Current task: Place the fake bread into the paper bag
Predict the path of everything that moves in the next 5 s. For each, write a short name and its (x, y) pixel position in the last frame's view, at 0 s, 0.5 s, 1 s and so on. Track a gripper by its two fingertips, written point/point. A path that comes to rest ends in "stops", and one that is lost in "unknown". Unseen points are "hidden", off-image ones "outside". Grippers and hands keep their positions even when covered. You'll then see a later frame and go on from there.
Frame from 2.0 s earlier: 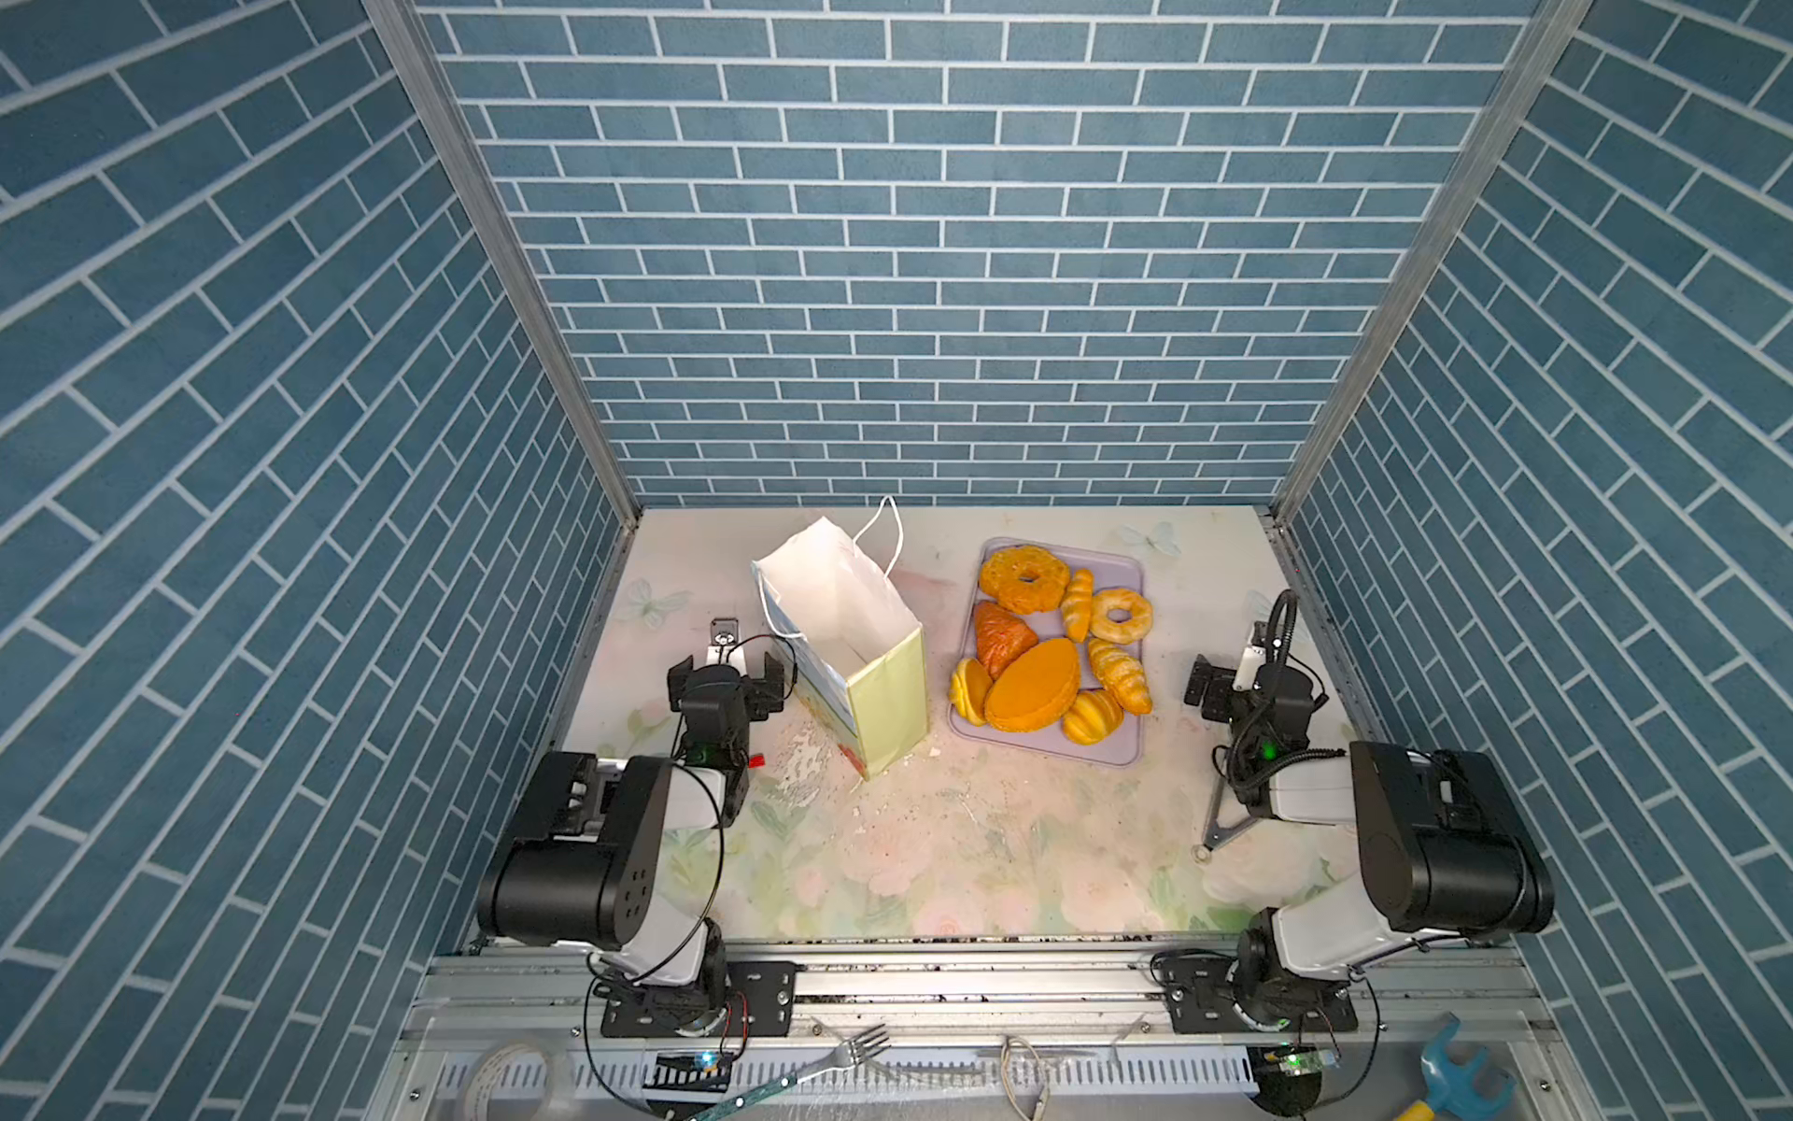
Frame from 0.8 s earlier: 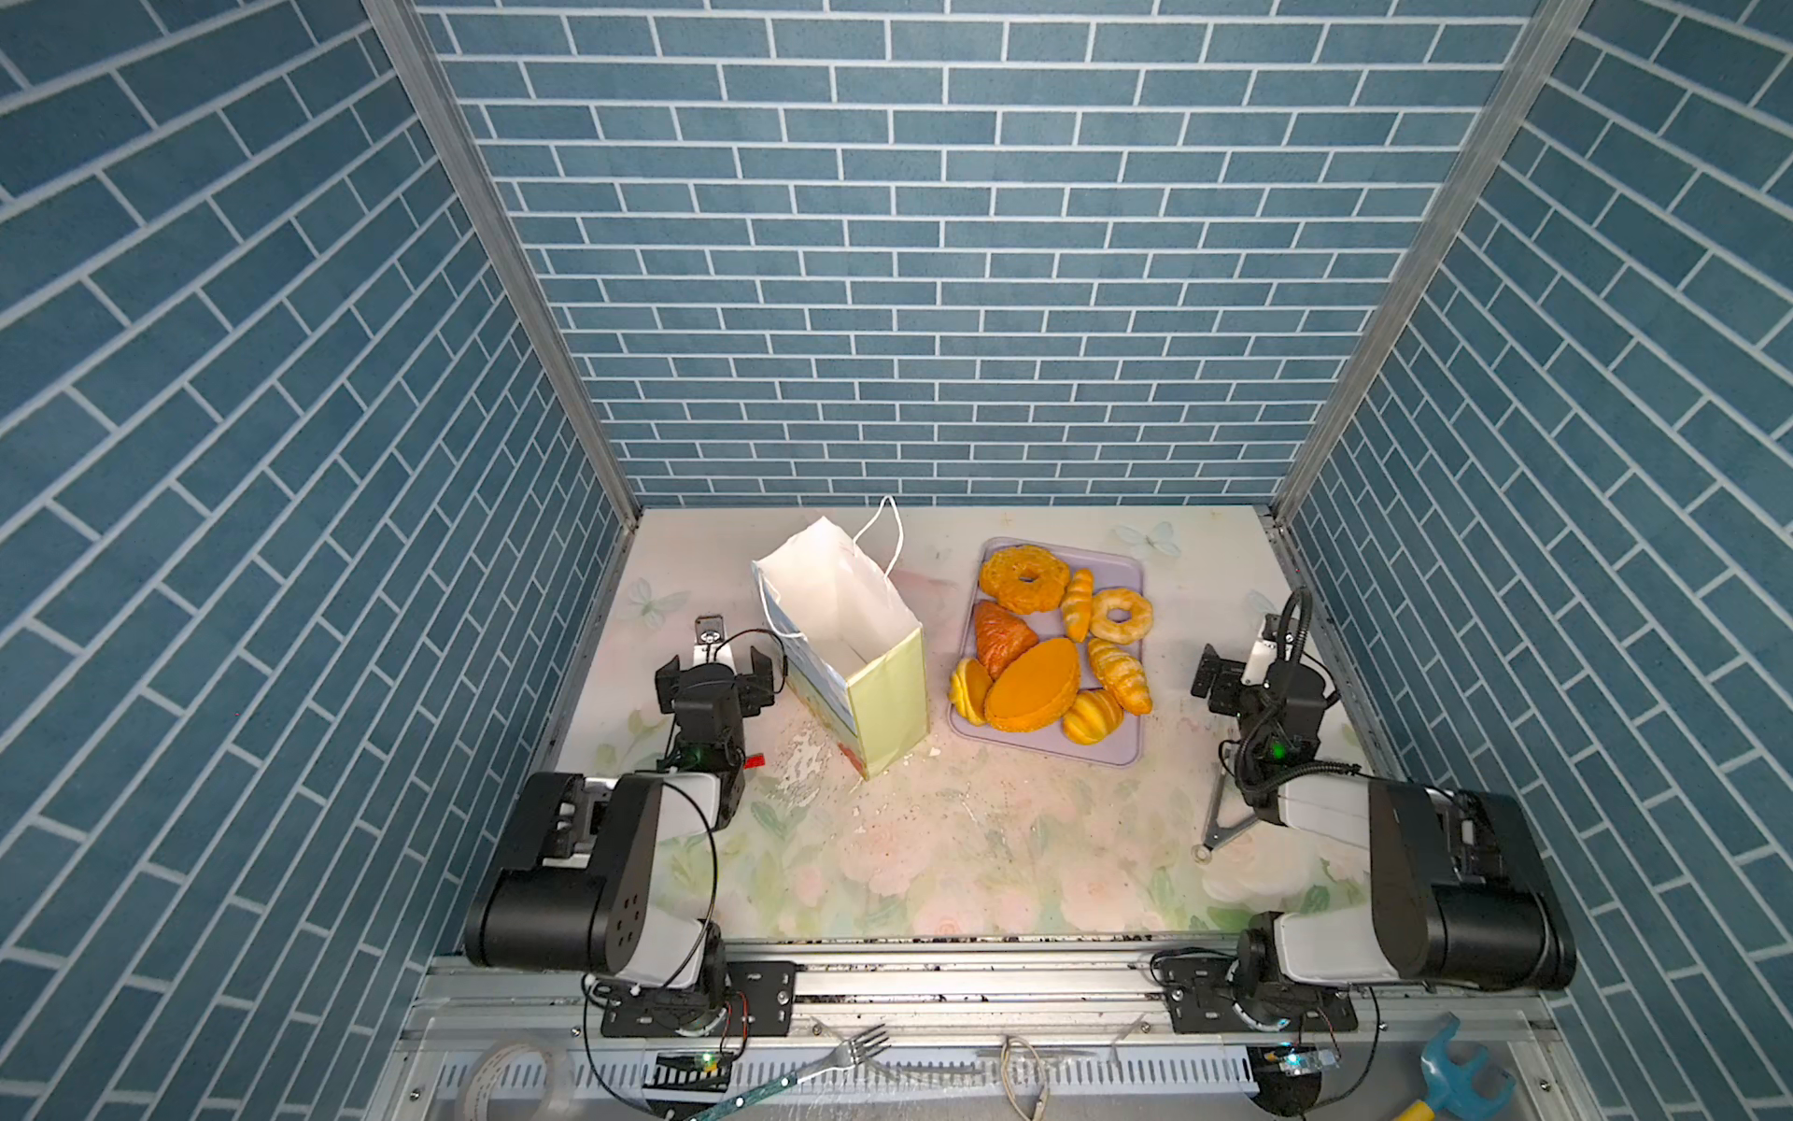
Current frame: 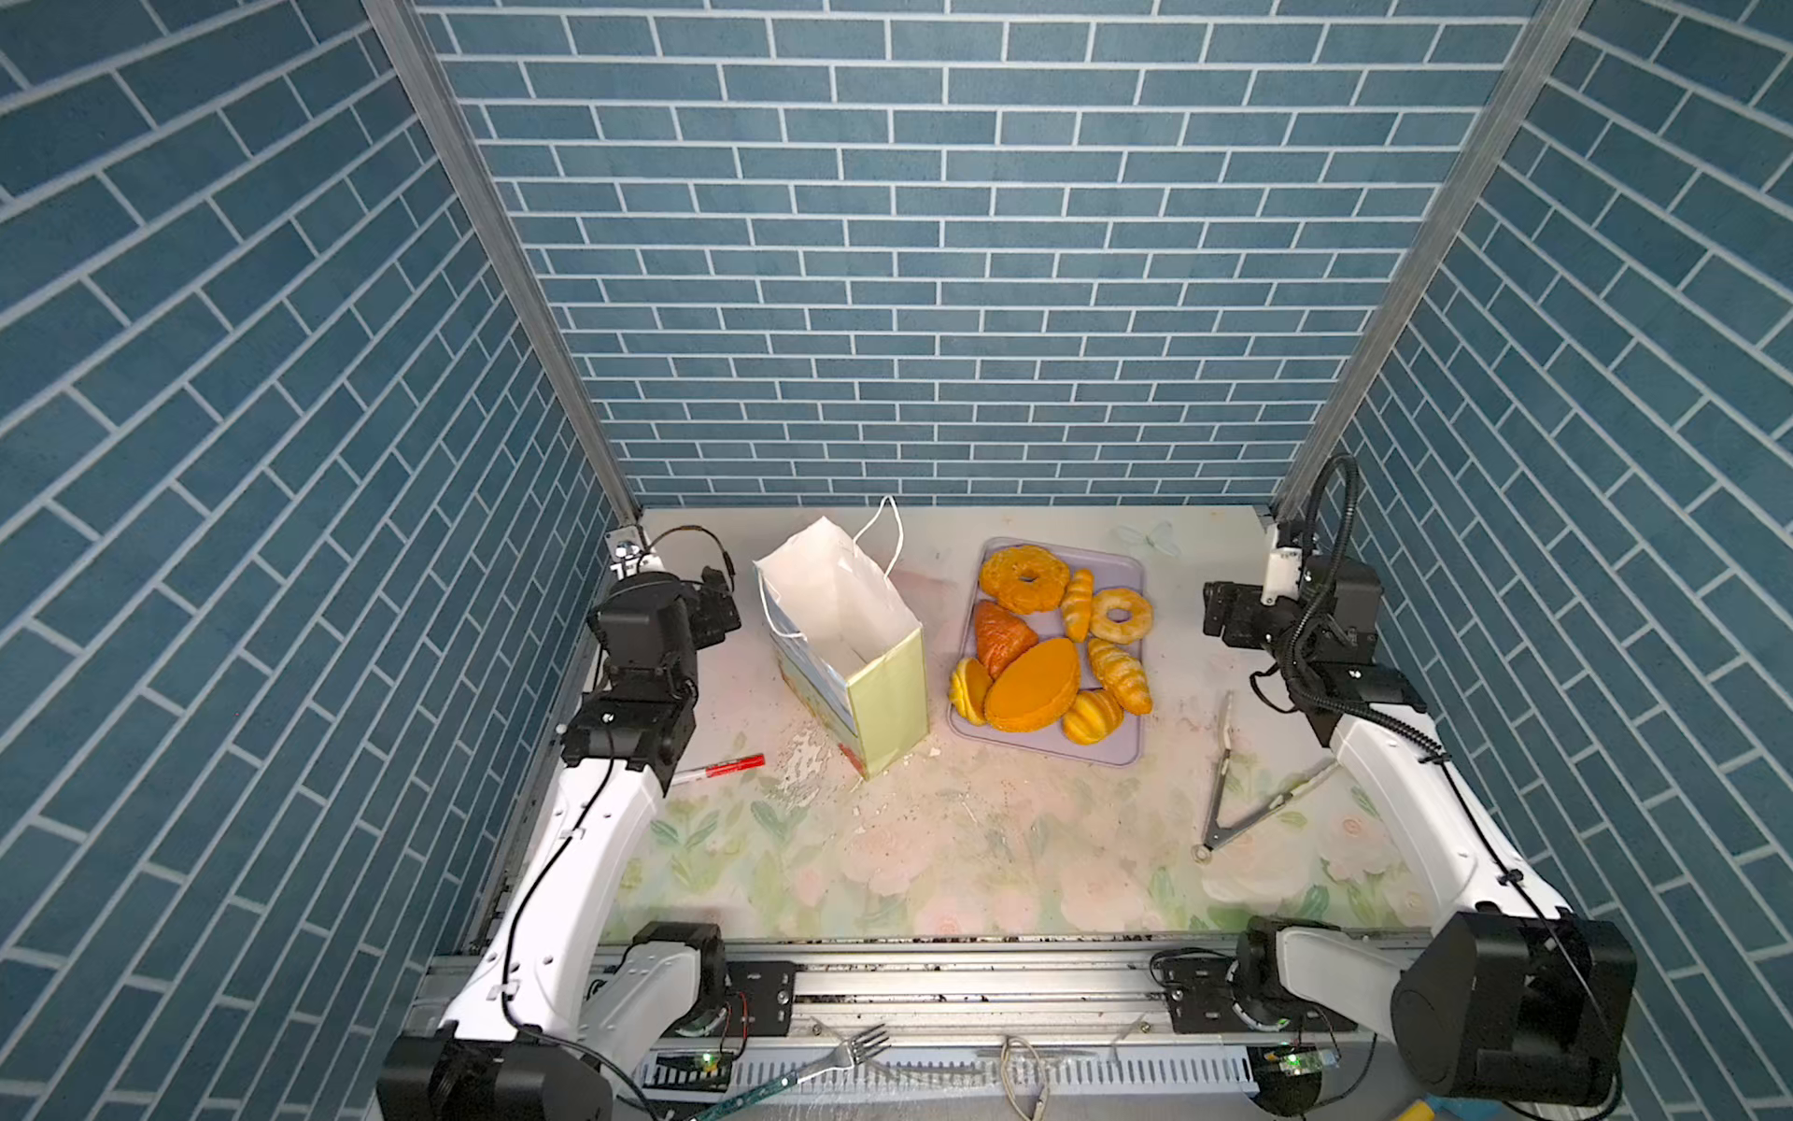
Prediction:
paper bag: (843, 642) (843, 642) (843, 642) (843, 642) (854, 635) (886, 615) stops
robot's left gripper: (630, 596)/(708, 573) (672, 570)/(747, 558) (713, 562)/(784, 555) (763, 586)/(778, 584) (793, 560)/(793, 560) (832, 522)/(832, 522) (850, 509)/(850, 509) (848, 503)/(848, 503) (816, 512)/(853, 513) (805, 541)/(844, 542) (799, 534)/(842, 536)
robot's right gripper: (1206, 588)/(1270, 594) (1092, 557)/(1142, 544) (939, 545)/(969, 521) (882, 526)/(895, 519) (915, 537)/(917, 536) (943, 516)/(944, 515) (946, 530)/(962, 525) (953, 515)/(1003, 502) (995, 489)/(1055, 477) (1116, 509)/(1187, 510) (1201, 682)/(1270, 709)

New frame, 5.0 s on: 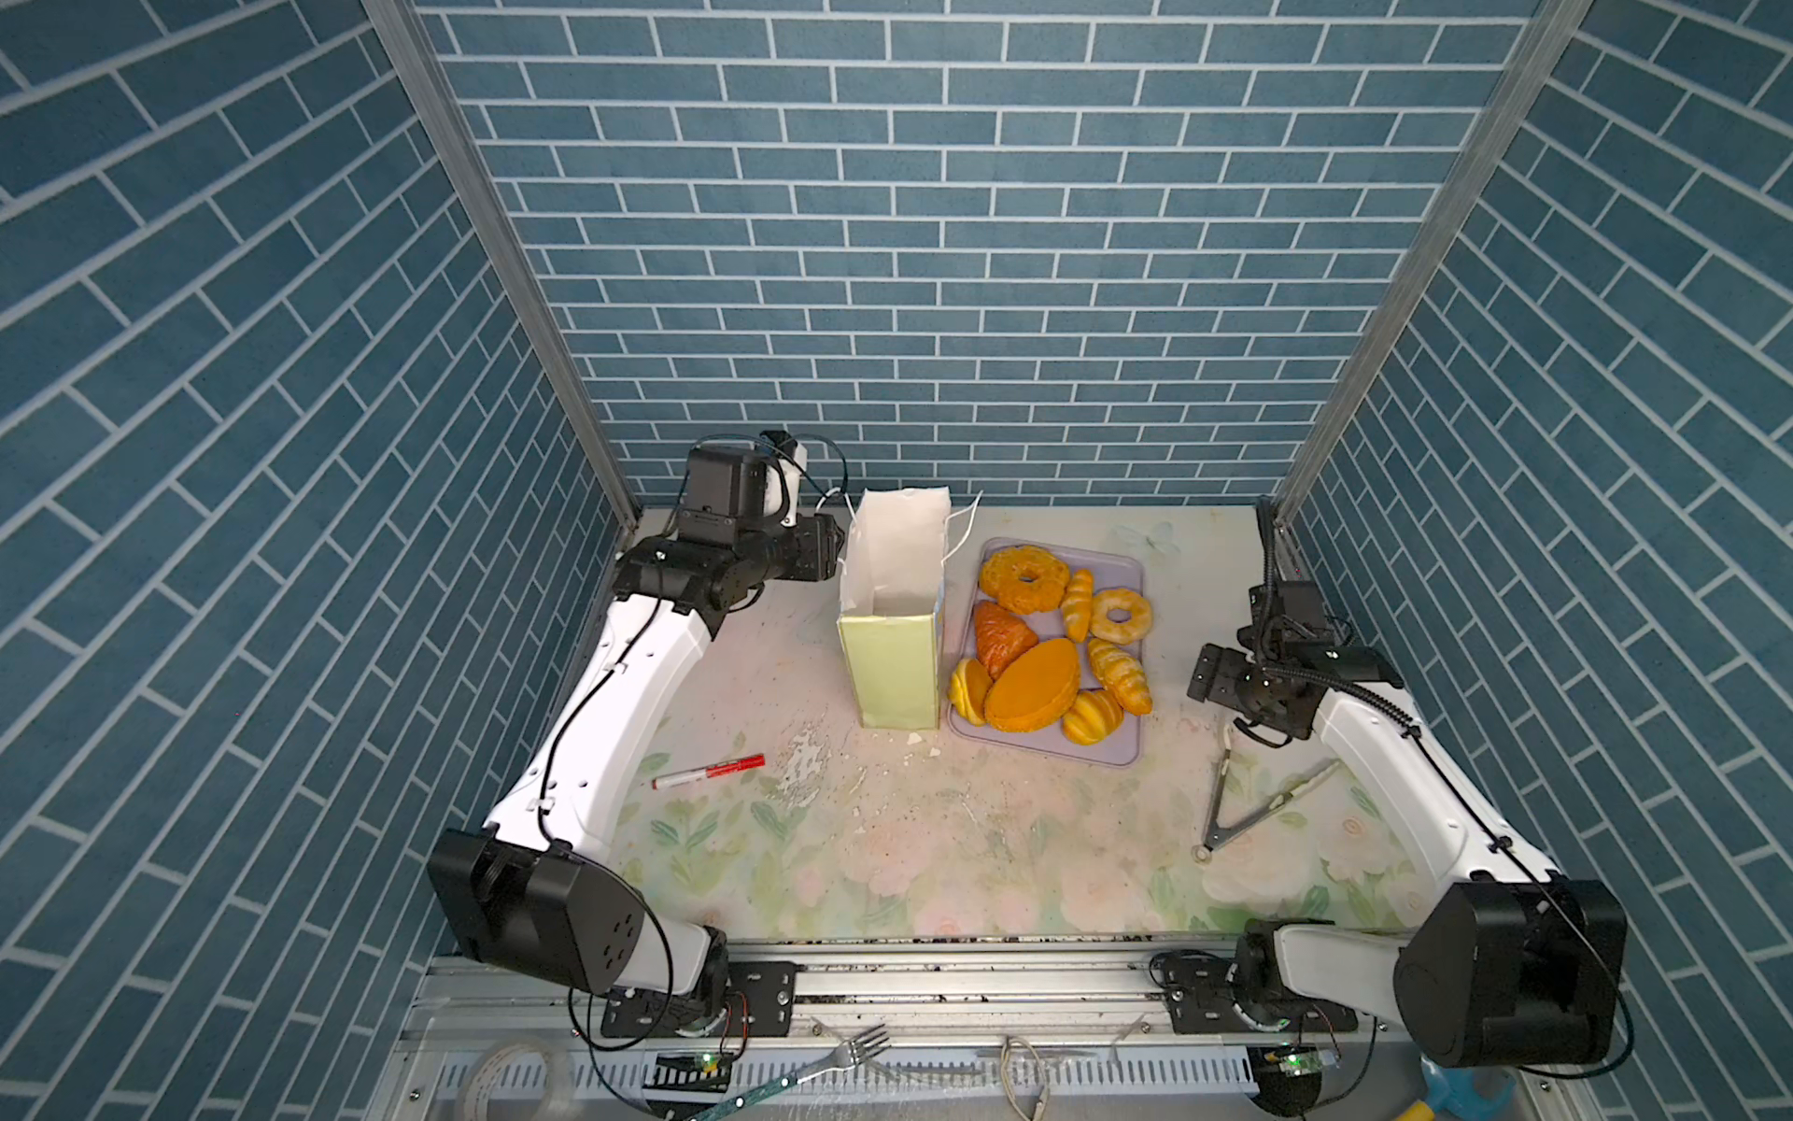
metal tongs with white tips: (1247, 785) (1247, 785) (1247, 785) (1239, 769) (1231, 748) (1223, 706) (1219, 691) stops
robot's right gripper: (1201, 682)/(1270, 709) (1215, 737)/(1282, 773) (1222, 772)/(1290, 815) (1210, 779)/(1270, 819) (1205, 741)/(1257, 768) (1199, 704)/(1250, 721) (1197, 701)/(1248, 712) (1193, 703)/(1257, 717) (1193, 715)/(1258, 733) (1195, 713)/(1247, 729) (1194, 710)/(1241, 724)

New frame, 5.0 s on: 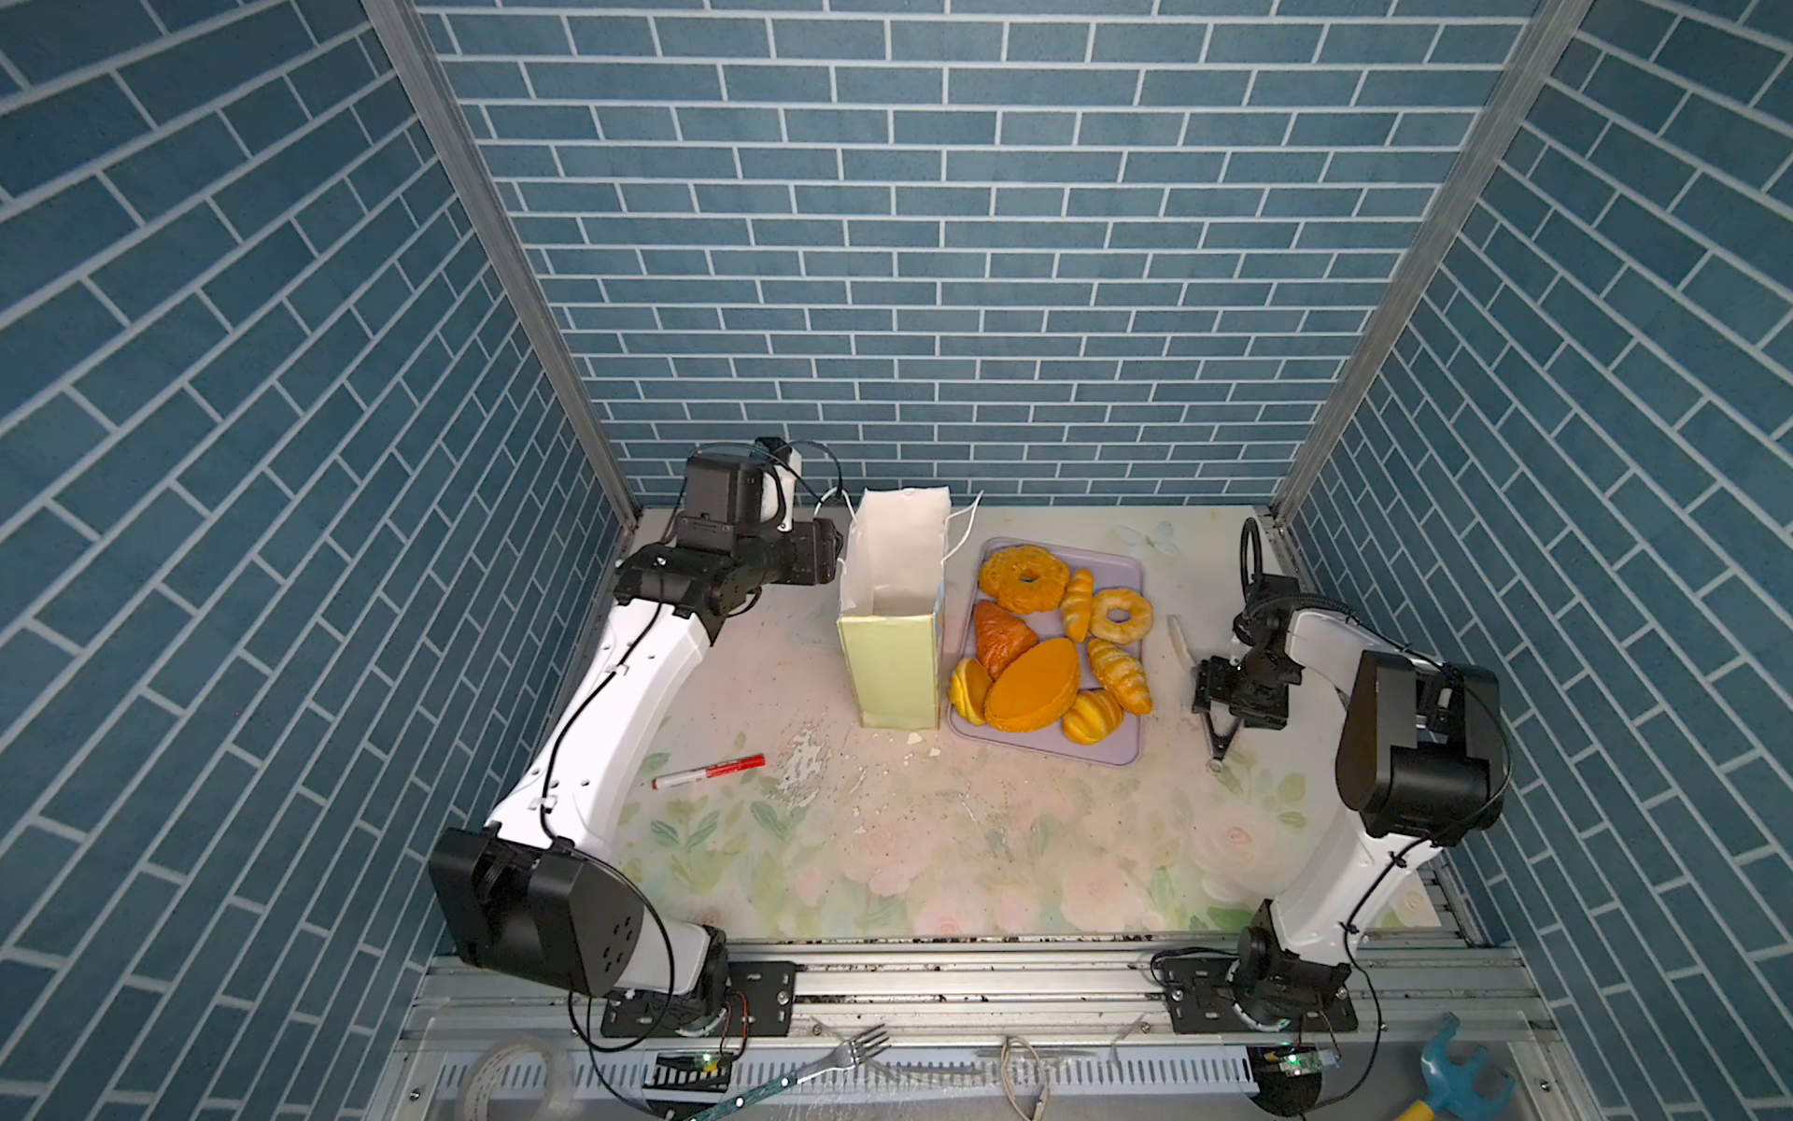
metal tongs with white tips: (1213, 687) (1210, 687) (1207, 689) (1204, 691) (1202, 687) (1202, 675) (1202, 663) (1202, 653) (1210, 639) (1195, 627) (1153, 616)
robot's right gripper: (1194, 710)/(1241, 724) (1189, 710)/(1240, 725) (1191, 713)/(1238, 727) (1193, 714)/(1225, 724) (1189, 717)/(1221, 726) (1193, 715)/(1227, 721) (1200, 671)/(1240, 676) (1199, 670)/(1247, 673) (1206, 667)/(1254, 668) (1207, 646)/(1249, 646) (1153, 639)/(1188, 637)

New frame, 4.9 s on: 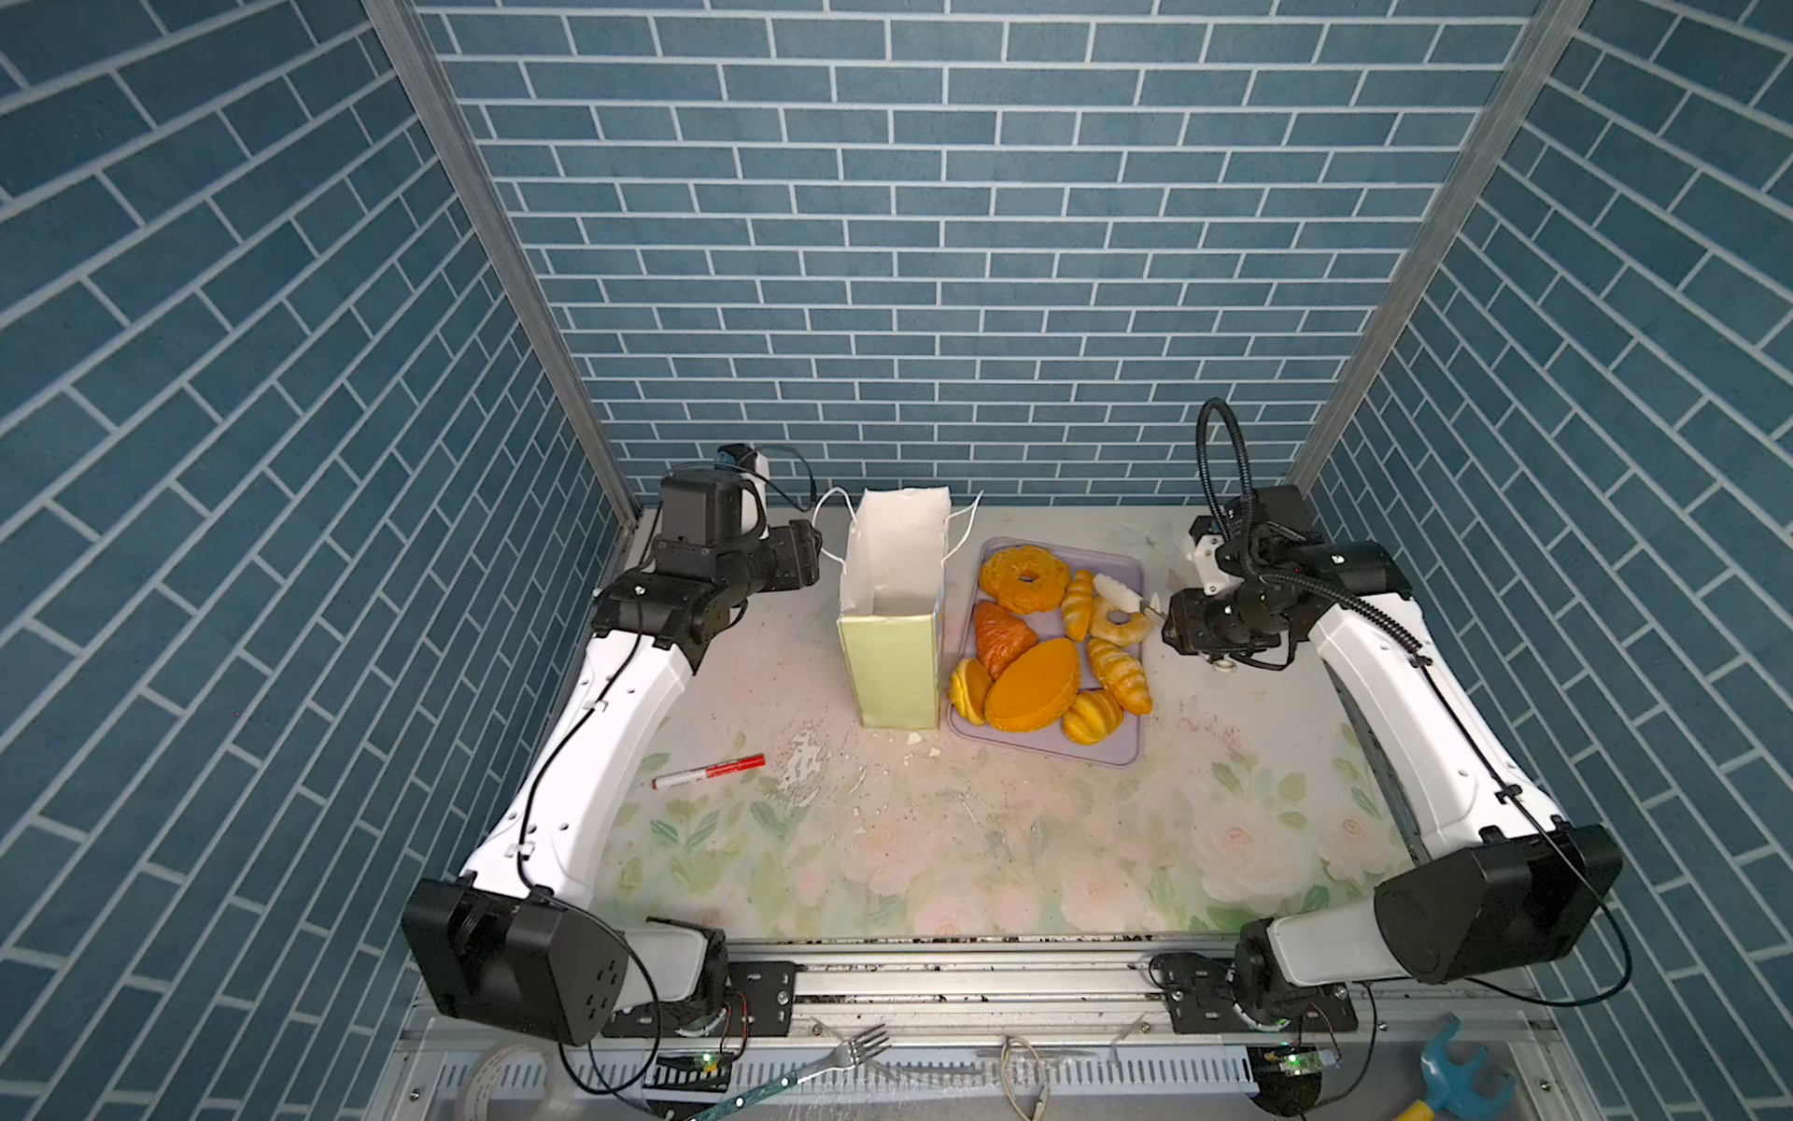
metal tongs with white tips: (1160, 617) (1135, 615) (1114, 617) (1108, 624) (1110, 616) (1110, 597) (1111, 556) (1106, 545) (1099, 533) (1093, 522) (1037, 480)
small twisted bread stick: (1079, 603) (1079, 603) (1079, 603) (1080, 602) (1079, 589) (1076, 560) (1075, 517) (1067, 505) (1062, 491) (1057, 477) (988, 431)
robot's left gripper: (769, 542)/(818, 538) (765, 553)/(815, 548) (764, 556)/(814, 551) (765, 555)/(815, 551) (751, 535)/(805, 532) (757, 491)/(812, 493) (793, 489)/(842, 491) (794, 468)/(846, 473) (828, 501)/(832, 500) (797, 527)/(797, 527) (786, 528)/(809, 522)
robot's right gripper: (1165, 637)/(1202, 635) (1126, 624)/(1157, 623) (1104, 632)/(1129, 631) (1101, 638)/(1118, 638) (1105, 629)/(1121, 630) (1104, 618)/(1121, 617) (1108, 569)/(1125, 569) (1101, 569)/(1118, 568) (1100, 567)/(1118, 565) (1096, 542)/(1114, 539) (1063, 508)/(1080, 503)

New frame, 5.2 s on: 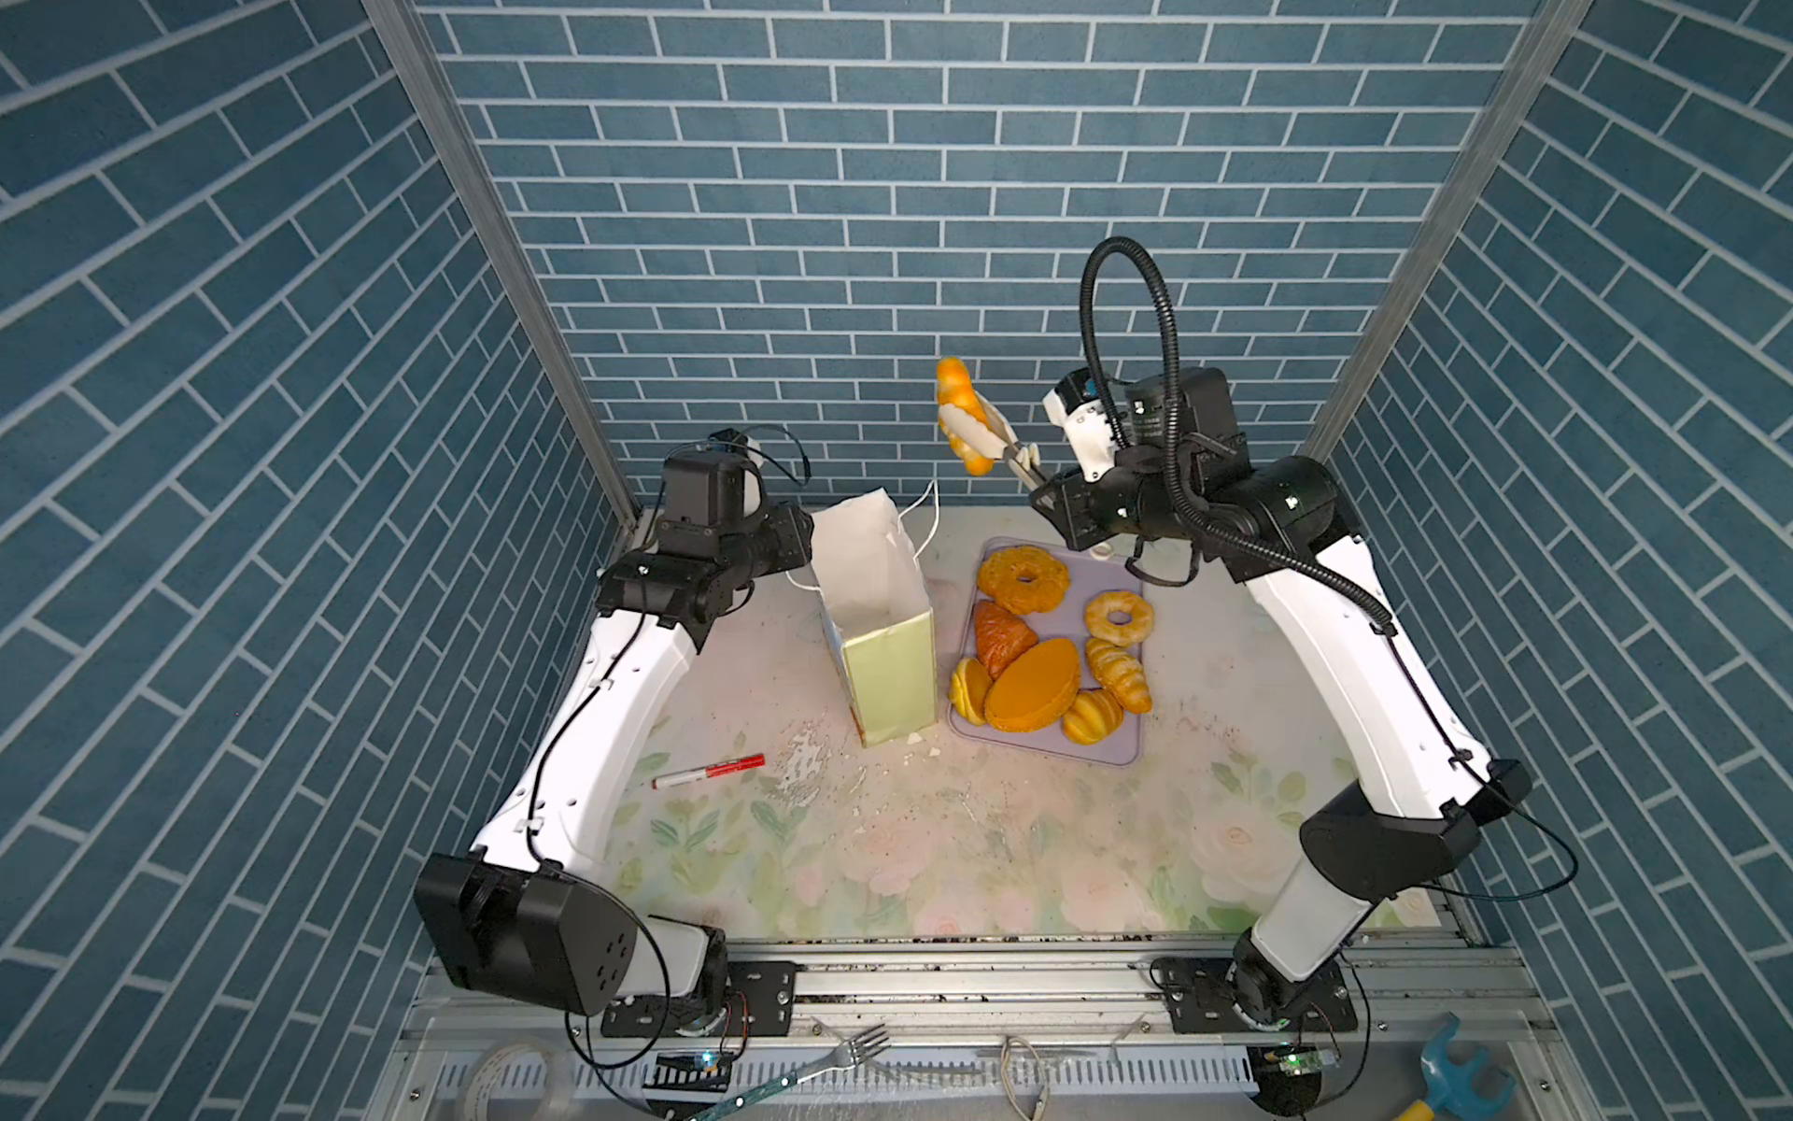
metal tongs with white tips: (1017, 465) (903, 531) (913, 566) (928, 541) (998, 547) (1092, 575) (1103, 616) (1092, 664) (1093, 659) (1102, 635) (1105, 603)
small twisted bread stick: (964, 415) (848, 489) (860, 544) hidden hidden hidden hidden hidden hidden hidden hidden
large oval orange bread: (1034, 684) (1034, 684) (1034, 684) (1034, 684) (1034, 684) (1034, 684) (1034, 684) (1034, 684) (1035, 680) (1045, 662) (1065, 636)
robot's right gripper: (1032, 500)/(1049, 493) (935, 562)/(949, 549) (935, 601)/(957, 579) (936, 589)/(965, 562) (1068, 536)/(1104, 517) (1129, 588)/(1165, 583) (1099, 637)/(1133, 635) (1093, 688)/(1127, 689) (1095, 683)/(1115, 684) (1104, 650)/(1120, 651) (1106, 617)/(1121, 617)

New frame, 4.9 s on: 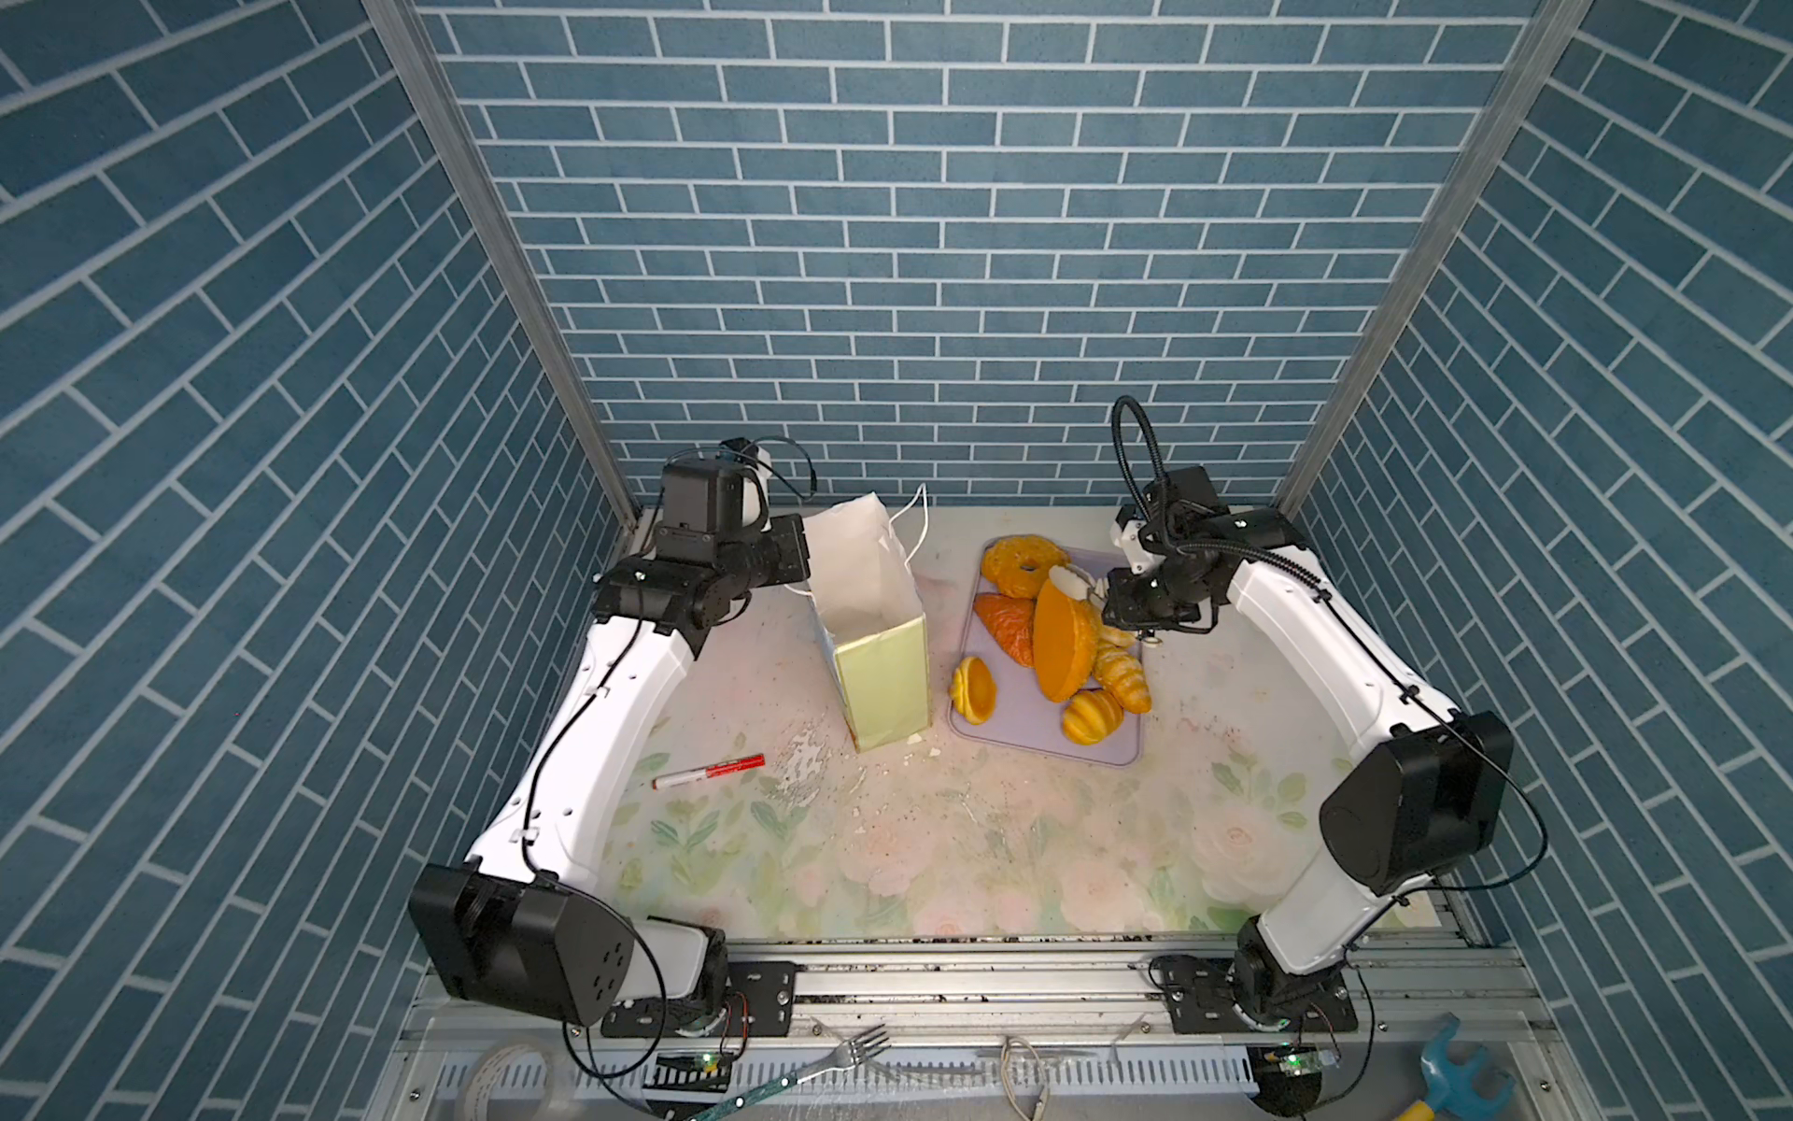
metal tongs with white tips: (1107, 603) (1096, 608) (1106, 624) (1104, 646) (1102, 643) (1106, 639) (1133, 592) (1106, 497) (1014, 420) (940, 502) (913, 560)
large oval orange bread: (1065, 636) (1067, 636) (1067, 636) (1067, 636) (1067, 635) (1065, 631) (1093, 568) (1061, 461) (955, 376) (877, 476) (855, 549)
robot's right gripper: (1107, 618)/(1123, 618) (1102, 623)/(1132, 620) (1121, 639)/(1165, 635) (1117, 666)/(1161, 664) (1115, 658)/(1152, 657) (1110, 654)/(1131, 654) (1142, 614)/(1164, 613) (1126, 525)/(1148, 521) (1038, 454)/(1059, 443) (949, 516)/(965, 498) (946, 580)/(962, 566)

